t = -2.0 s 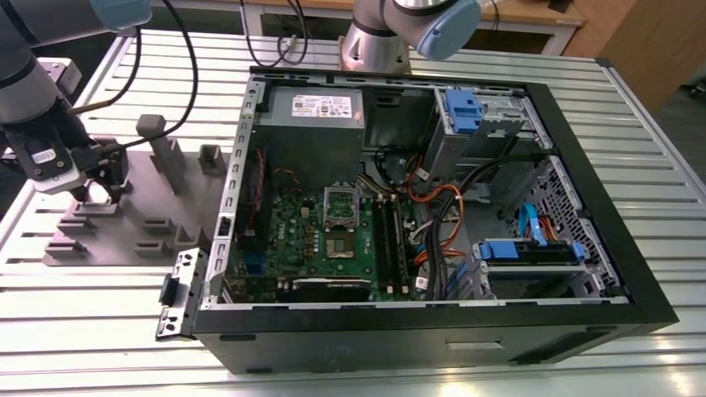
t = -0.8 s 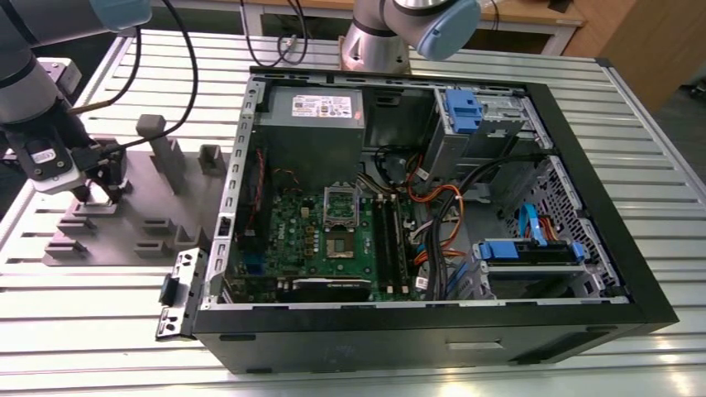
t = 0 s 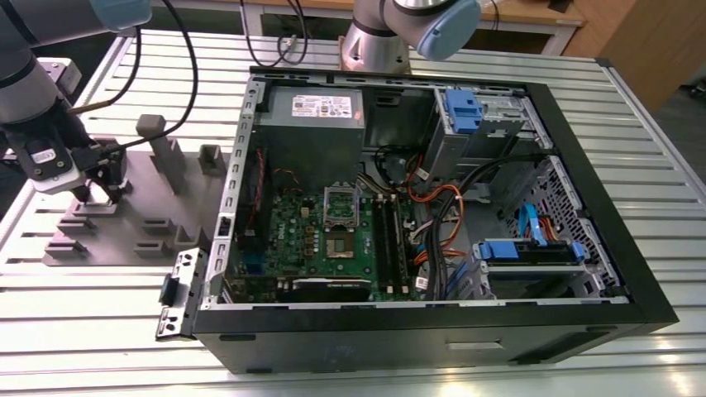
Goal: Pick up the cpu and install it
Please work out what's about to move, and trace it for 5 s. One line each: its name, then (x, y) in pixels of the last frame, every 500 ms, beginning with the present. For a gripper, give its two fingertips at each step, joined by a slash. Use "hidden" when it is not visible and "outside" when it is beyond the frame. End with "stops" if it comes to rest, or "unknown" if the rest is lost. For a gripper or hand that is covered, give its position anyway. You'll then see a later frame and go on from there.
small square CPU chip: (98, 194) (97, 193) (96, 192) (95, 190) (94, 188) (93, 186) stops
gripper: (121, 203)/(94, 204) (121, 202)/(94, 203) (119, 200)/(92, 201) (118, 199)/(91, 200) (117, 197)/(89, 198) (115, 195)/(87, 196) stops

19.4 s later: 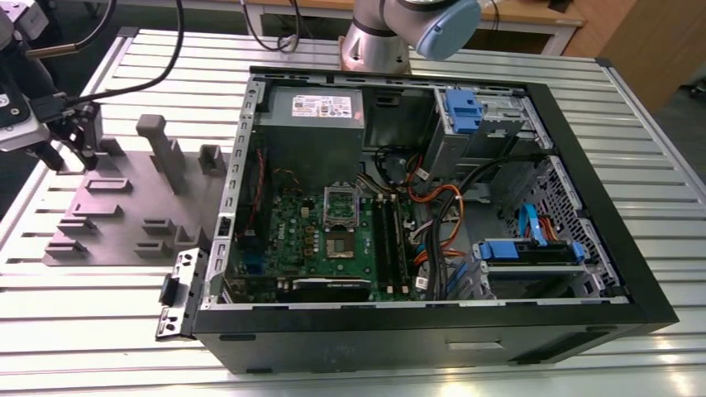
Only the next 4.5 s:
gripper: (97, 173)/(67, 173) (96, 172)/(66, 172) (96, 171)/(65, 171) (95, 170)/(64, 170) (94, 168)/(63, 169) (92, 167)/(62, 167) (91, 165)/(60, 166) (90, 164)/(59, 164) stops

